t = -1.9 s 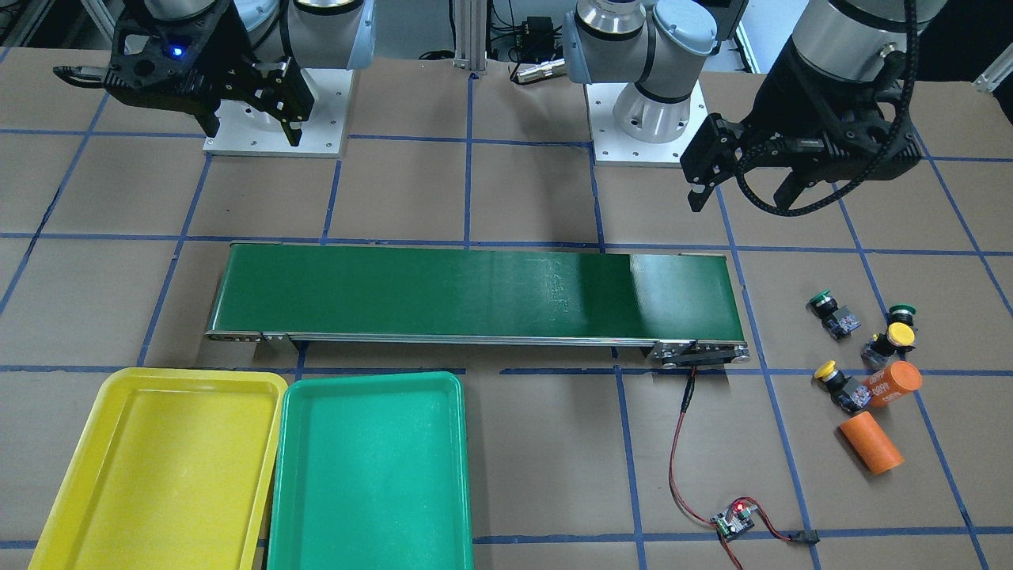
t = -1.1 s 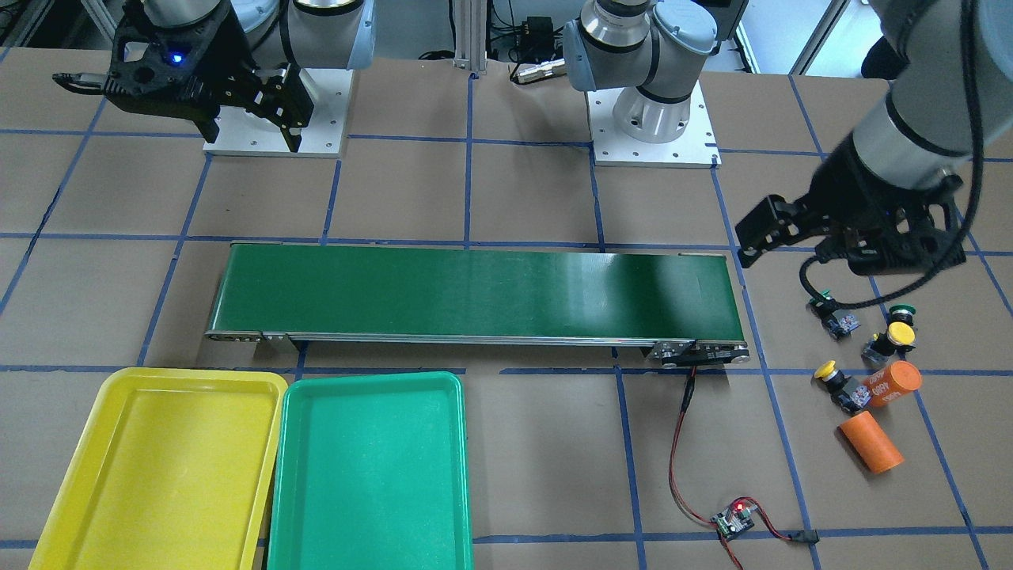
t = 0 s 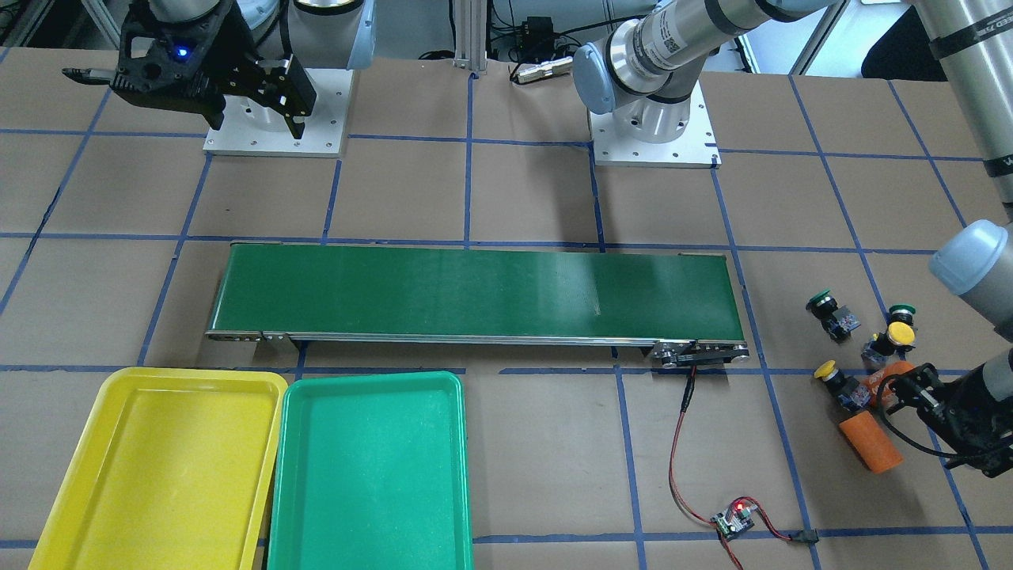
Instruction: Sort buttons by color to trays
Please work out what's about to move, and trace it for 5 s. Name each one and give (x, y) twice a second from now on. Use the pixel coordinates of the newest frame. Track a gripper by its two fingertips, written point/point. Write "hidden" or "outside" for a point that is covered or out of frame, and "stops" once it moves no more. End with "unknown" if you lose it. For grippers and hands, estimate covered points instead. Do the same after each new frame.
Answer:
plain orange cylinder: (871, 442) (871, 442) (871, 442) (871, 442) (871, 442) (871, 442) (867, 442) (862, 443) (856, 443) (869, 427) (876, 395)
robot's left gripper: (945, 459)/(891, 410) (924, 464)/(876, 416) (910, 445)/(861, 403) (903, 438)/(853, 400) (910, 448)/(858, 409) (907, 450)/(857, 409) (897, 454)/(849, 411) (893, 456)/(846, 412) (887, 458)/(841, 413) (892, 457)/(847, 412) (908, 402)/(856, 369)

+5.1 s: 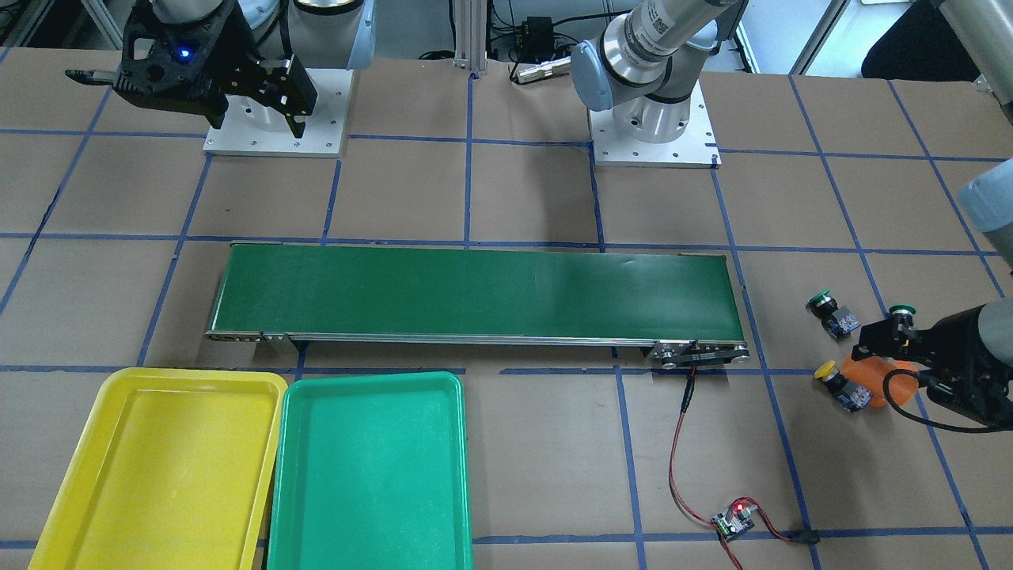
plain orange cylinder: (874, 378) (807, 330) (748, 297) (710, 296) (692, 295) (674, 295) (661, 294) (647, 293) (635, 293) (624, 293) (612, 293)
robot's left gripper: (908, 380)/(854, 355) (851, 306)/(799, 307) (768, 282)/(716, 286) (728, 288)/(678, 289) (705, 285)/(655, 285) (713, 280)/(660, 279) (783, 291)/(731, 292) (930, 340)/(871, 339) (966, 365)/(913, 361) (919, 387)/(871, 382) (900, 392)/(862, 387)

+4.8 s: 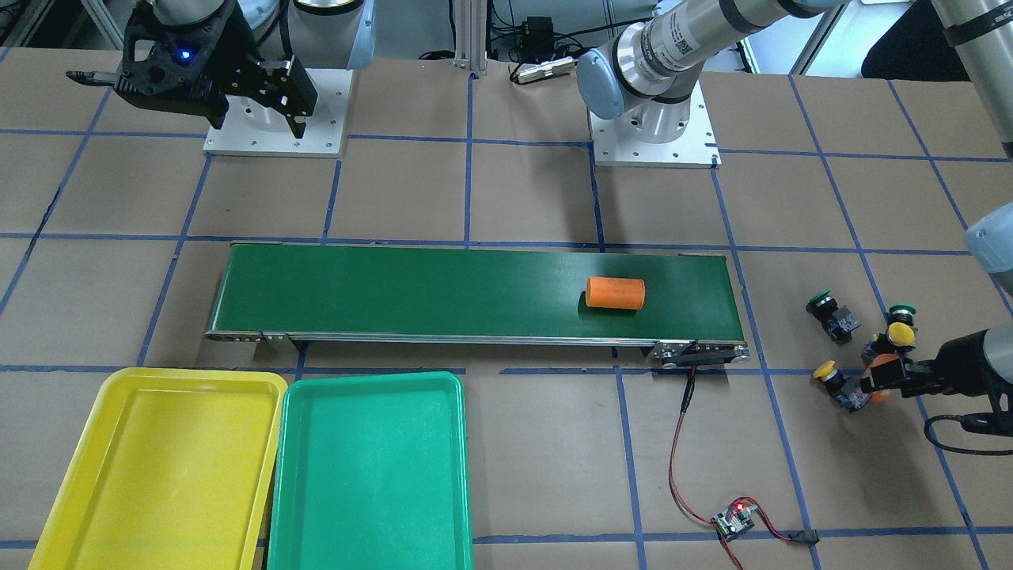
plain orange cylinder: (616, 293) (603, 293) (590, 293) (578, 293) (566, 292) (553, 292) (539, 291) (525, 290) (511, 289) (497, 288) (484, 287)
orange cylinder marked 4680: (890, 380) (890, 381) (890, 381) (888, 369) (839, 333) (768, 286) (728, 277) (700, 282) (672, 287) (644, 289) (616, 290)
robot's left gripper: (903, 391)/(861, 386) (916, 386)/(873, 382) (916, 378)/(870, 374) (903, 370)/(878, 368) (885, 336)/(859, 333) (782, 275)/(754, 271) (735, 283)/(706, 279) (709, 284)/(680, 281) (696, 279)/(641, 273) (663, 281)/(609, 278) (633, 287)/(580, 283)

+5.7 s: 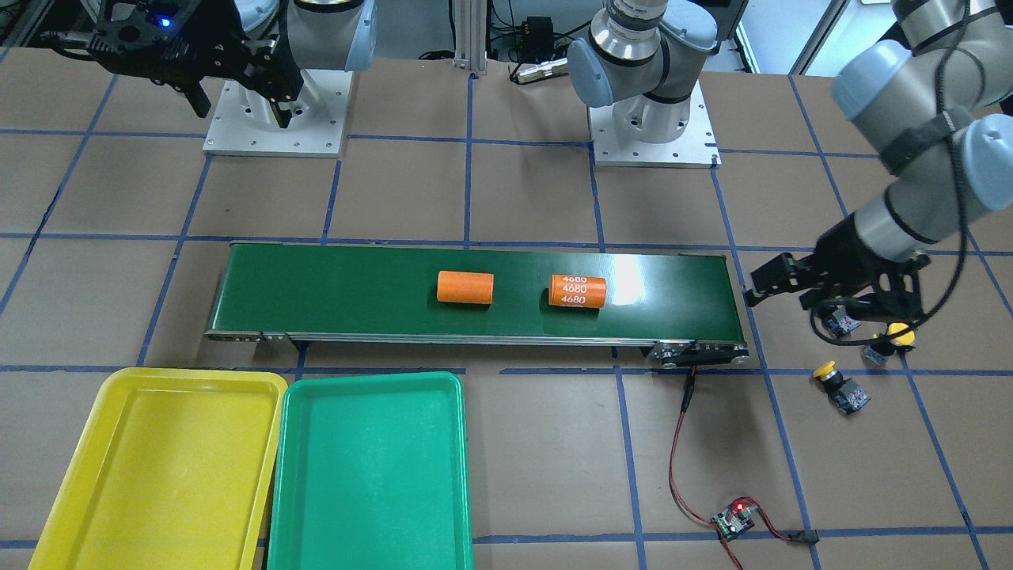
plain orange cylinder: (465, 287) (451, 287) (437, 287) (425, 287) (413, 286) (400, 286) (387, 285) (374, 285) (361, 285) (350, 284) (338, 283)
orange cylinder marked 4680: (578, 291) (563, 290) (550, 290) (538, 290) (525, 290) (513, 290) (501, 290) (488, 289) (475, 288) (464, 288) (452, 288)
yellow push button: (842, 386) (842, 386) (842, 386) (842, 386) (819, 372) (760, 336) (702, 299) (670, 298) (645, 299) (633, 299) (621, 299)
robot's left gripper: (796, 305)/(746, 302) (897, 341)/(853, 353) (881, 369)/(842, 389) (862, 385)/(824, 404) (854, 380)/(832, 388) (829, 339)/(805, 339) (716, 311)/(692, 304) (673, 309)/(648, 301) (732, 309)/(675, 296) (897, 330)/(843, 325) (932, 338)/(883, 329)

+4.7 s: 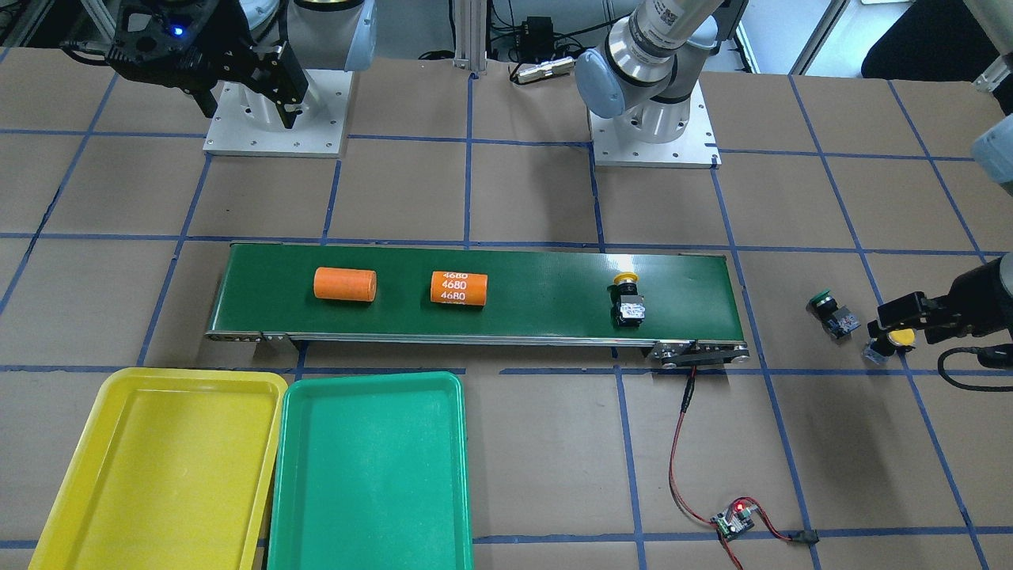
plain orange cylinder: (345, 283) (332, 283) (320, 283) (307, 283) (294, 283) (282, 283) (269, 282) (256, 281) (243, 280) (230, 280) (212, 280)
orange cylinder marked 4680: (459, 288) (446, 288) (434, 287) (421, 287) (408, 287) (396, 287) (384, 287) (372, 286) (359, 285) (347, 285) (334, 284)
yellow push button: (628, 299) (616, 299) (604, 298) (592, 298) (581, 298) (569, 298) (557, 298) (544, 297) (532, 296) (519, 296) (507, 296)
yellow push button: (888, 345) (888, 345) (888, 345) (894, 341) (872, 329) (798, 312) (725, 295) (696, 292) (688, 294) (675, 293) (663, 293)
robot's left gripper: (922, 337)/(870, 331) (934, 335)/(884, 324) (915, 338)/(865, 327) (896, 337)/(863, 330) (899, 317)/(878, 313) (790, 290)/(769, 287) (707, 275)/(687, 275) (698, 283)/(679, 284) (719, 281)/(677, 285) (810, 275)/(759, 283) (865, 295)/(819, 299)
robot's right gripper: (289, 125)/(216, 114) (289, 125)/(216, 114) (289, 126)/(217, 115) (290, 126)/(217, 115) (291, 128)/(219, 116) (291, 129)/(219, 118) (290, 131)/(219, 119) (290, 135)/(218, 124) (290, 135)/(218, 124) (289, 135)/(217, 124) (290, 157)/(219, 145)

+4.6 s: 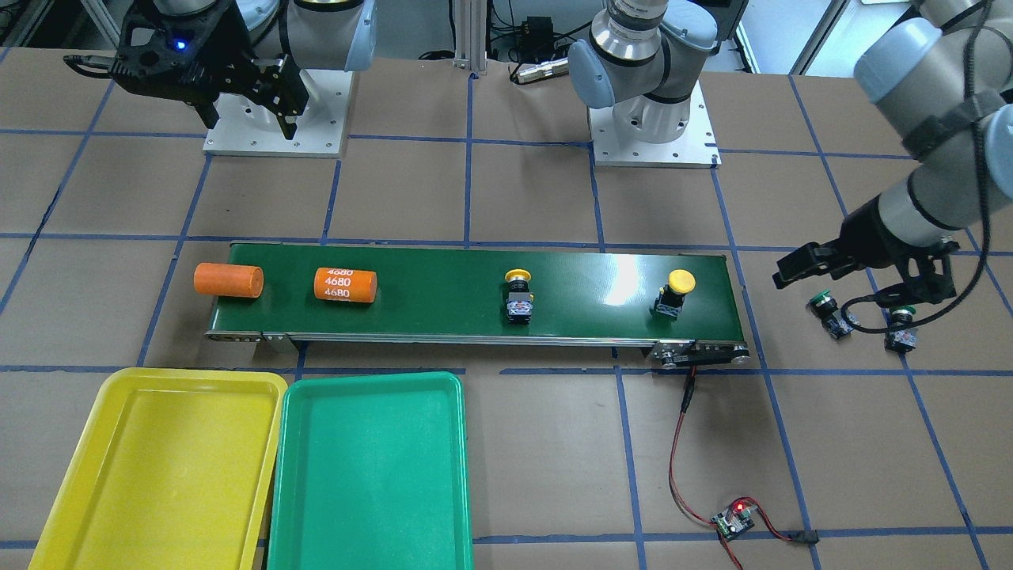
plain orange cylinder: (228, 280) (209, 280) (177, 286) (150, 291) (150, 291) (150, 291) (150, 291) (150, 291) (150, 291) (150, 291) hidden
orange cylinder marked 4680: (345, 285) (332, 284) (319, 283) (306, 283) (293, 283) (281, 282) (267, 282) (251, 282) (236, 282) (232, 279) (216, 271)
yellow push button: (518, 296) (505, 296) (492, 295) (480, 295) (467, 296) (455, 297) (422, 304) (366, 318) (310, 331) (239, 366) (209, 391)
yellow push button: (673, 293) (661, 293) (649, 292) (637, 291) (625, 291) (613, 291) (600, 291) (588, 290) (575, 290) (561, 289) (548, 289)
green push button: (833, 315) (833, 315) (833, 315) (825, 315) (790, 312) (755, 310) (727, 306) (708, 299) (688, 292) (672, 290) (659, 290)
robot's left gripper: (826, 275)/(775, 282) (866, 301)/(821, 305) (860, 312)/(819, 324) (845, 318)/(816, 326) (841, 304)/(821, 308) (776, 320)/(752, 318) (728, 310)/(704, 306) (717, 299)/(686, 293) (818, 292)/(765, 287) (924, 299)/(871, 292) (934, 324)/(884, 314)
robot's right gripper: (290, 137)/(217, 125) (290, 160)/(220, 149) (303, 204)/(234, 194) (362, 254)/(294, 251) (431, 292)/(368, 289) (467, 305)/(407, 303) (465, 310)/(410, 308) (437, 306)/(412, 304) (357, 335)/(328, 332) (237, 399)/(204, 398) (203, 430)/(170, 430)

